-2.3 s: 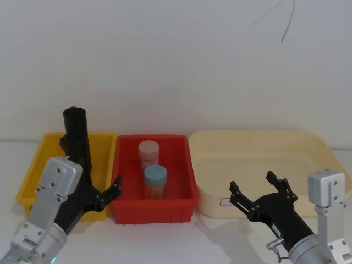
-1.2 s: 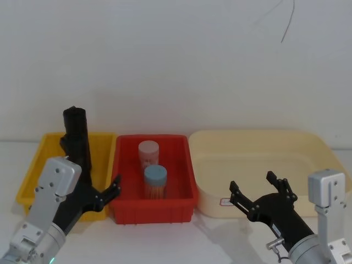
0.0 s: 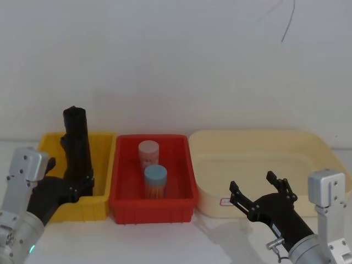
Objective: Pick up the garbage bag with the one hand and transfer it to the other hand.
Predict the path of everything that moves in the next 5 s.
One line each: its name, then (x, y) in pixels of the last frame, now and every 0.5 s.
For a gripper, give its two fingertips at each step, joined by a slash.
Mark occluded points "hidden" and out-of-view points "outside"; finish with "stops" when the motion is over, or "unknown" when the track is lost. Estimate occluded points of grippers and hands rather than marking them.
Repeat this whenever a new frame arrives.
black garbage bag roll: (76, 167) (76, 167) (76, 167) (77, 163) (82, 151) (100, 135) (133, 131) (172, 147) (184, 155) (186, 156) (188, 158)
robot's left gripper: (55, 159)/(91, 170) (53, 149)/(88, 159) (61, 141)/(92, 148) (73, 141)/(91, 146) (76, 126)/(92, 131) (95, 106)/(109, 111) (131, 102)/(143, 109) (171, 117)/(182, 123) (183, 124)/(194, 130) (187, 126)/(198, 133) (188, 127)/(199, 133)
robot's right gripper: (231, 185)/(267, 175) (231, 185)/(267, 175) (231, 185)/(267, 175) (231, 185)/(267, 175) (231, 185)/(267, 175) (231, 185)/(267, 175) (231, 185)/(267, 175) (231, 185)/(267, 175) (231, 185)/(267, 175) (228, 194)/(262, 179) (229, 205)/(260, 183)

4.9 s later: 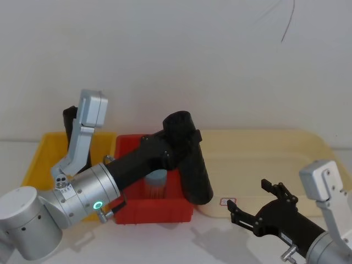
black garbage bag roll: (188, 158) (188, 158) (188, 158) (188, 158) (188, 158) (192, 156) (214, 144) (236, 132) (249, 131) (252, 146) (254, 161)
robot's left gripper: (188, 127)/(199, 133) (189, 127)/(200, 133) (189, 127)/(200, 133) (189, 127)/(200, 133) (189, 127)/(200, 133) (189, 127)/(199, 133) (186, 125)/(204, 135) (182, 123)/(207, 138) (182, 123)/(207, 138) (176, 121)/(203, 135) (140, 112)/(169, 124)
robot's right gripper: (228, 205)/(261, 184) (218, 202)/(249, 177) (194, 195)/(223, 168) (182, 188)/(210, 162) (169, 185)/(195, 160) (170, 170)/(186, 157) (178, 159)/(193, 148) (209, 144)/(224, 135) (248, 132)/(268, 124) (270, 131)/(300, 118) (259, 127)/(289, 112)

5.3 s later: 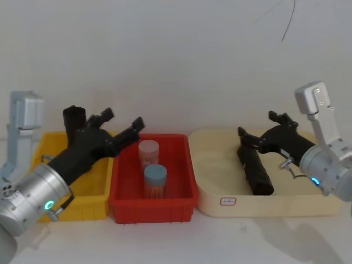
robot's left gripper: (111, 110)/(141, 120) (78, 113)/(110, 123) (68, 115)/(101, 125) (65, 116)/(98, 126) stops
robot's right gripper: (239, 131)/(267, 115) (198, 143)/(223, 124) (156, 162)/(178, 141) (138, 174)/(159, 153) (137, 175)/(158, 154) (135, 186)/(154, 163) (133, 185)/(152, 162) (135, 177)/(154, 154) (141, 181)/(159, 157) (144, 185)/(162, 161) (143, 184)/(156, 165)

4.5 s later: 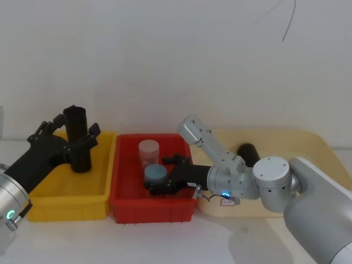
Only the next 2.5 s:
toothpick jar with blue lid: (156, 183) (154, 182) (153, 174) (171, 142) (211, 131) (231, 175)
robot's right gripper: (144, 185)/(162, 161) (143, 184)/(156, 165) (144, 169)/(156, 154) (162, 135)/(176, 121) (201, 125)/(217, 113) (219, 152)/(242, 134)

